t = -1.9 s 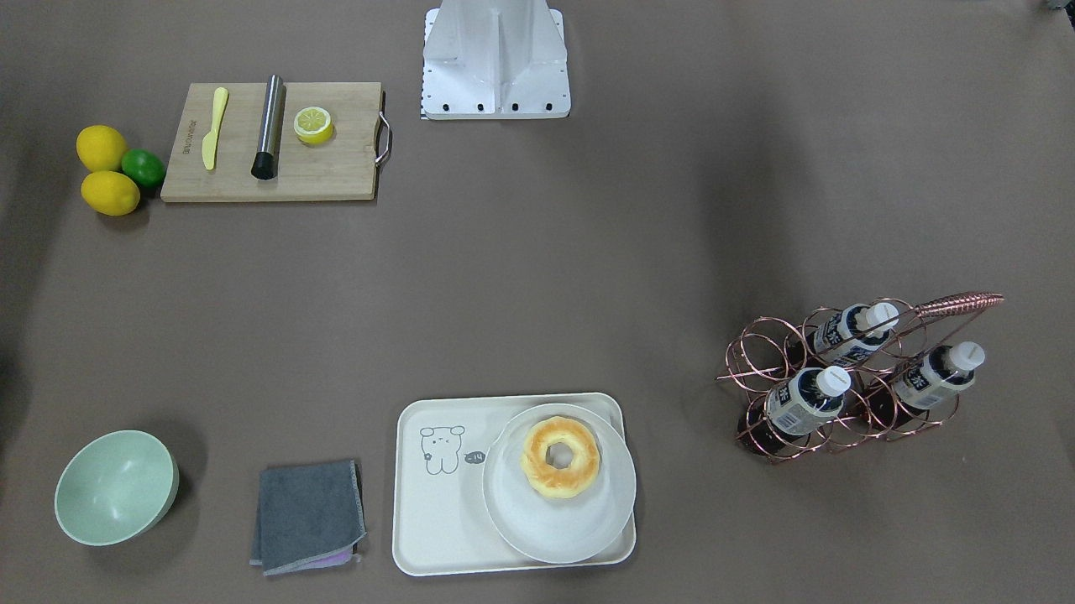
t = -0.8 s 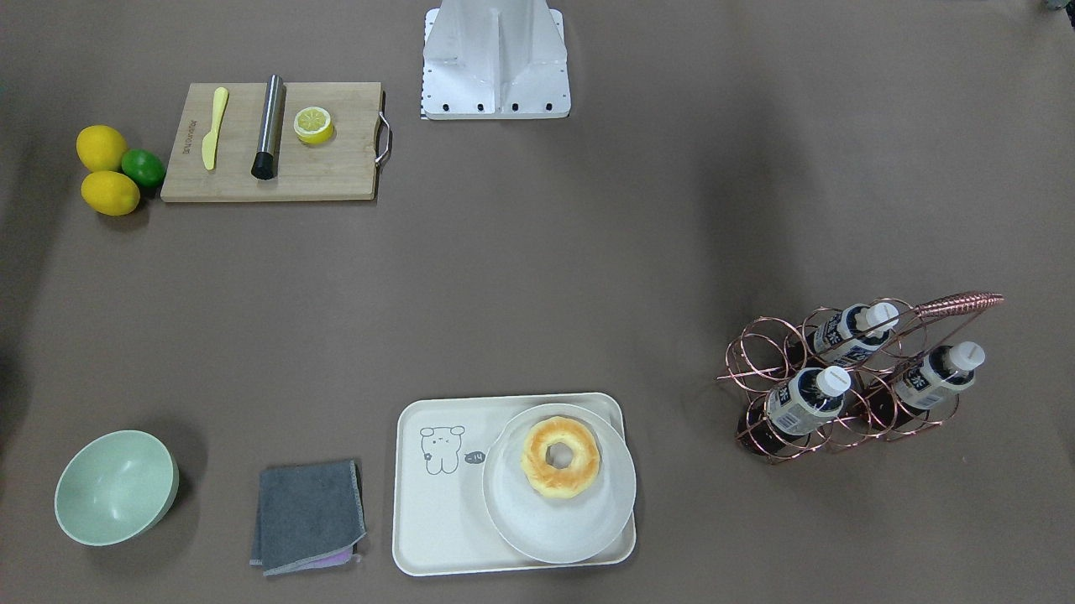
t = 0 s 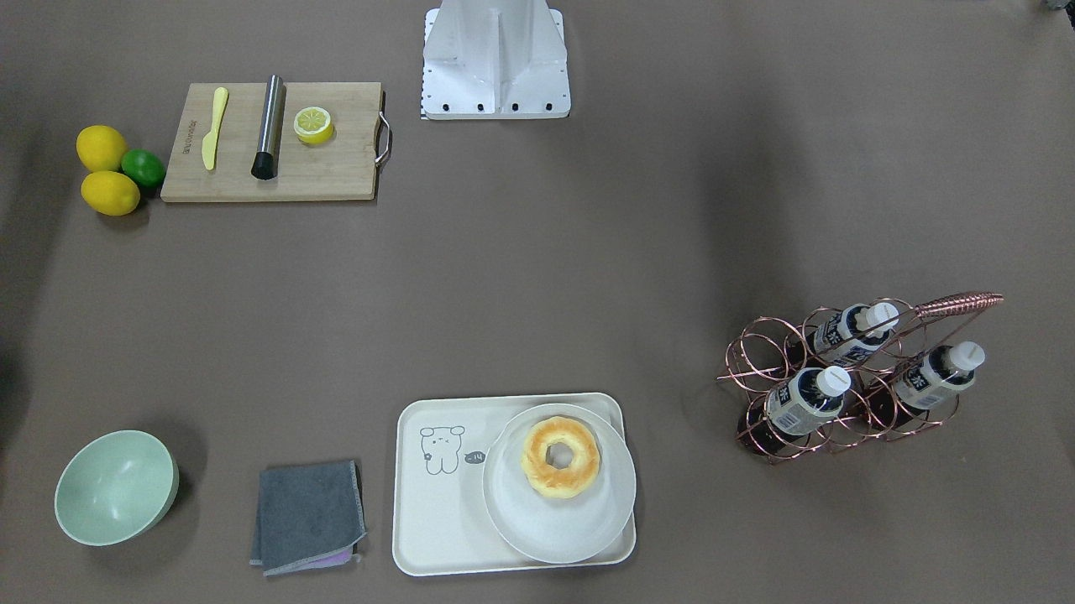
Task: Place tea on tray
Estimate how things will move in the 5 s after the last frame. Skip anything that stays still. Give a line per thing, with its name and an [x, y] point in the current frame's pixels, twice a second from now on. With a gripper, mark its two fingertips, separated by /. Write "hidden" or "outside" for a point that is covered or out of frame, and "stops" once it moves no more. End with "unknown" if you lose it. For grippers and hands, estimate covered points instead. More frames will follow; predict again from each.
robot's left gripper: outside outside outside outside/[1068, 171] [1011, 254]/[939, 253] [924, 291]/[854, 291] [911, 298]/[846, 298] [915, 307]/[852, 307] [906, 310]/[856, 310] [898, 314]/[858, 315] [887, 317]/[862, 317]

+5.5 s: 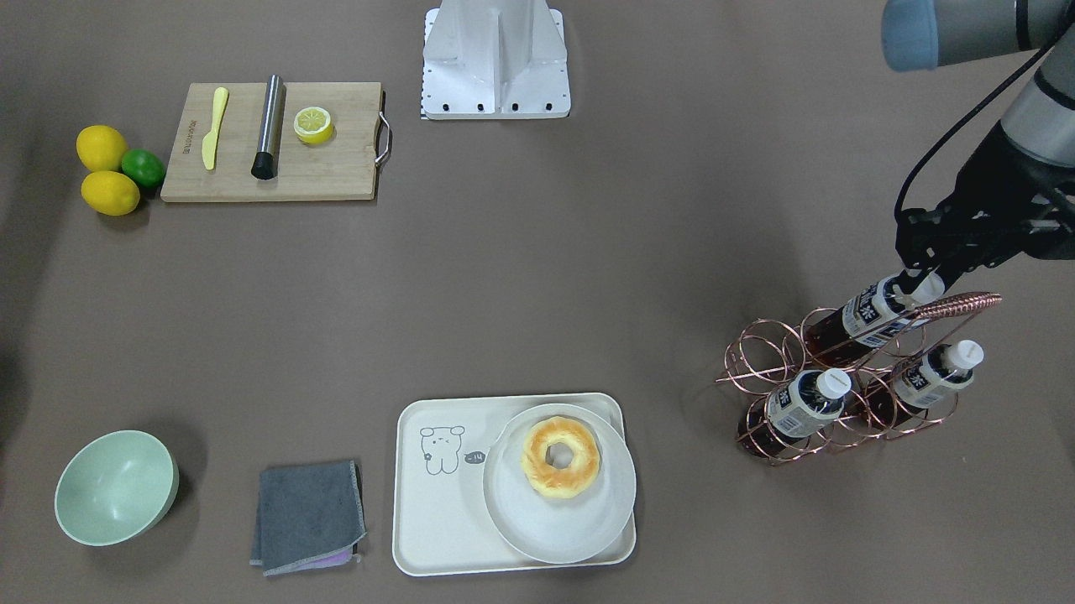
tea bottle with white cap: [868, 317] [806, 263] [736, 216] [618, 228] [500, 240] [495, 234] stops
robot's left gripper: [930, 288]/[902, 288] [941, 203]/[909, 205] [771, 157]/[740, 160] [556, 182]/[529, 183] [513, 200]/[488, 200] [505, 193]/[481, 192] [506, 193]/[482, 193] [527, 181]/[465, 180] [615, 181]/[547, 176] [765, 212]/[693, 200] [854, 232]/[779, 218]
robot's right gripper: outside outside outside outside outside outside outside outside outside [178, 173]/[107, 181] [444, 173]/[374, 175]

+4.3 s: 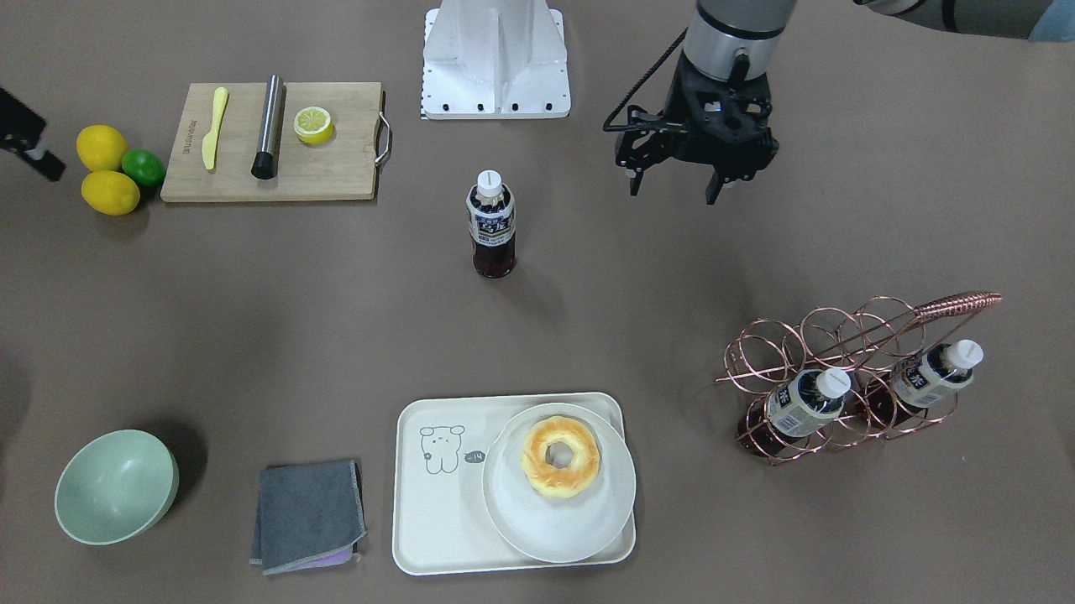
tea bottle with white cap: [492, 228] [492, 228] [492, 228] [487, 239] [473, 272] [458, 304] [445, 350] [437, 419] [430, 473] stops
robot's left gripper: [699, 198]/[630, 190] [838, 228]/[764, 213] [858, 232]/[783, 218] [855, 228]/[781, 214] [856, 228]/[782, 214] [859, 226]/[786, 213] [863, 224]/[788, 211] [862, 224]/[787, 211] [860, 225]/[785, 212] [862, 228]/[787, 216] [891, 233]/[814, 221]
robot's right gripper: [42, 177]/outside [354, 169]/[284, 175] [500, 176]/[431, 176] [516, 185]/[452, 185] [508, 187]/[475, 187] [496, 207]/[470, 208] [436, 351]/[405, 352] [417, 449]/[385, 450] [430, 455]/[399, 456] [444, 450]/[399, 453] [395, 413]/[306, 421]

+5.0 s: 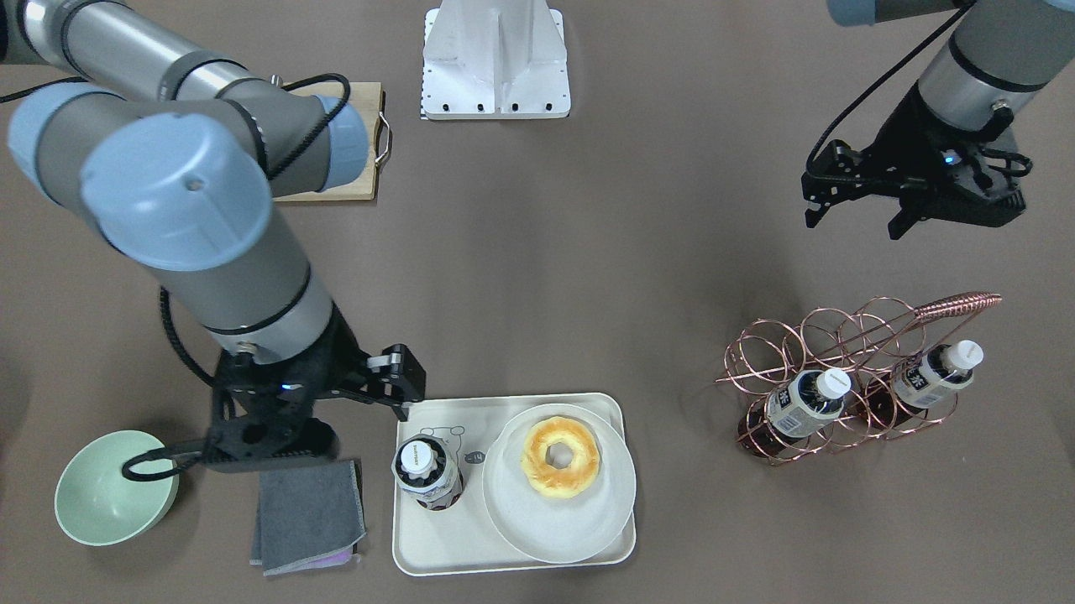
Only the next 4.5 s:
robot's left gripper: [885, 233]/[809, 221] [1035, 237]/[949, 222] outside outside outside outside outside stops
robot's right gripper: [407, 416]/[318, 423] [124, 362]/[21, 379] outside outside outside outside outside stops

